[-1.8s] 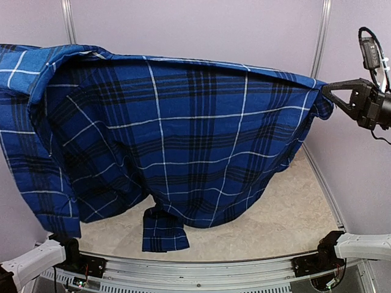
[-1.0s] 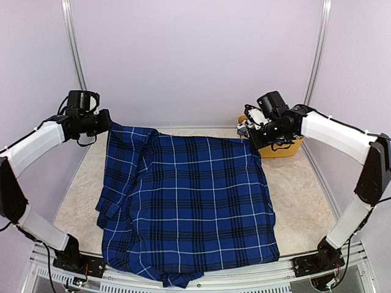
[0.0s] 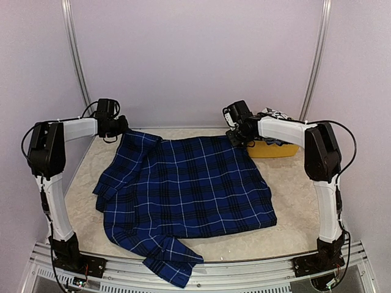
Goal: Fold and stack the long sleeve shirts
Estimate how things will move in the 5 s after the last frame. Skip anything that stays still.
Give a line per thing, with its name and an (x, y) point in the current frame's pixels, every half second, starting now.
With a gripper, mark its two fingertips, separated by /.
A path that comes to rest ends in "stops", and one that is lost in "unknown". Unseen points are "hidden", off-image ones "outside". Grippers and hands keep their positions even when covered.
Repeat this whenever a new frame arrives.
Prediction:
robot's left gripper: (124, 128)/(126, 127) (115, 135)/(127, 128) (105, 156)/(121, 146) (94, 185)/(112, 176) (98, 194)/(110, 189) (102, 192)/(107, 189) (102, 189)/(106, 188) (104, 186)/(105, 186) (108, 150)/(109, 150) (124, 146)/(127, 145) (115, 160)/(129, 154)
robot's right gripper: (236, 137)/(239, 136) (232, 141)/(244, 134) (227, 173)/(240, 166) (223, 180)/(236, 173) (222, 183)/(235, 176) (222, 183)/(234, 177) (222, 184)/(233, 178) (221, 185)/(233, 179) (222, 186)/(233, 179) (224, 187)/(236, 180) (225, 190)/(237, 183)

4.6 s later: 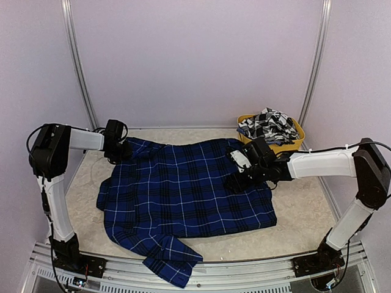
blue plaid long sleeve shirt: (183, 196) (183, 196) (183, 196) (184, 195) (189, 187) (189, 187) (189, 187) (189, 186) (183, 181) stops
robot's left gripper: (123, 157)/(130, 154) (117, 159)/(133, 152) (115, 162)/(134, 154) (117, 166)/(135, 161) (125, 179)/(139, 179) (142, 207)/(160, 211) (146, 212)/(163, 217) (156, 208)/(157, 208) (138, 139)/(138, 139) (137, 135)/(137, 135) (140, 141)/(140, 141)
robot's right gripper: (224, 186)/(236, 180) (219, 201)/(231, 191) (194, 264)/(201, 243) (168, 247)/(168, 247) (170, 199)/(170, 199) (179, 202)/(180, 202) (180, 195)/(180, 195) (179, 196)/(181, 196) (205, 179)/(214, 178) (233, 189)/(248, 184) (245, 190)/(259, 188)

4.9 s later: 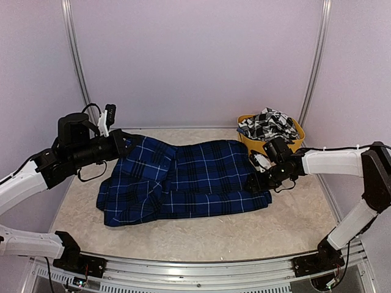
robot's left gripper: (139, 139)/(140, 139) (141, 146)/(141, 146) (137, 146)/(137, 146) (123, 127)/(123, 127) (138, 125)/(138, 124) (150, 132)/(151, 132) (146, 138)/(155, 136) (127, 146)/(147, 143) (145, 179)/(164, 183) (140, 181)/(154, 183) (122, 174)/(137, 173)
robot's right gripper: (245, 189)/(259, 186) (248, 193)/(257, 191) (253, 188)/(253, 188) (256, 181)/(256, 181) (254, 174)/(254, 174) (255, 171)/(256, 171) (255, 173)/(261, 171) (255, 174)/(265, 170) (248, 182)/(258, 178) (249, 185)/(258, 181) (253, 191)/(263, 187)

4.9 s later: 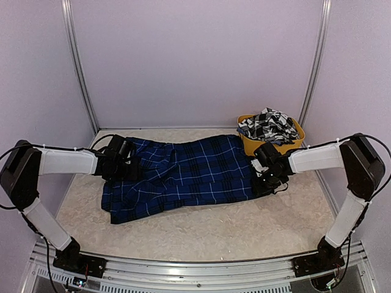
blue plaid long sleeve shirt: (182, 177) (182, 177) (182, 177) (182, 177) (182, 177) (183, 177) (183, 177) (184, 179) (187, 183) stops
robot's left gripper: (126, 174)/(141, 174) (117, 174)/(136, 172) (126, 191)/(147, 190) (129, 197)/(135, 197) (125, 193)/(130, 193) (121, 196)/(142, 197) (118, 210)/(140, 211) (116, 214)/(138, 214) (116, 221)/(138, 221) (133, 180)/(159, 180) (153, 162)/(175, 163)
robot's right gripper: (253, 191)/(262, 188) (255, 190)/(264, 187) (255, 190)/(264, 187) (255, 190)/(264, 187) (257, 190)/(267, 186) (260, 190)/(269, 186) (261, 189)/(271, 186) (264, 189)/(274, 185) (269, 194)/(279, 192) (270, 181)/(284, 178) (264, 180)/(277, 177)

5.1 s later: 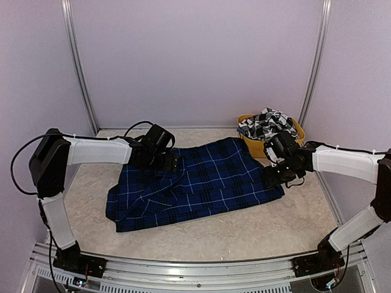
robot's left gripper: (155, 162)/(177, 164) (165, 168)/(174, 170) (152, 142)/(153, 142) (151, 121)/(152, 121) (188, 137)/(188, 139) (206, 160)/(206, 172) (186, 148)/(195, 173) (148, 156)/(169, 167) (141, 162)/(163, 171) (139, 169)/(161, 178) (139, 170)/(161, 179)
robot's right gripper: (263, 181)/(276, 178) (259, 187)/(272, 183) (257, 190)/(270, 186) (254, 192)/(266, 187) (251, 183)/(263, 180) (254, 185)/(266, 182) (232, 187)/(245, 179) (192, 200)/(206, 190) (198, 204)/(204, 198) (202, 205)/(208, 200) (209, 200)/(210, 200)

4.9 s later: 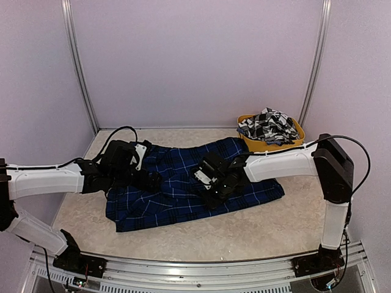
robot's left gripper: (139, 169)/(161, 178) (141, 183)/(162, 193) (145, 192)/(166, 203) (139, 191)/(162, 198) (129, 192)/(152, 198) (113, 185)/(137, 188) (108, 182)/(132, 183) (112, 177)/(137, 179) (114, 175)/(139, 178) (117, 176)/(143, 180) (120, 176)/(145, 180)
robot's right gripper: (208, 201)/(210, 200) (214, 178)/(214, 178) (212, 166)/(212, 166) (215, 122)/(216, 122) (212, 111)/(212, 111) (210, 124)/(210, 124) (231, 174)/(231, 174) (240, 186)/(248, 187) (242, 198)/(254, 201) (240, 200)/(251, 204) (242, 197)/(250, 200)

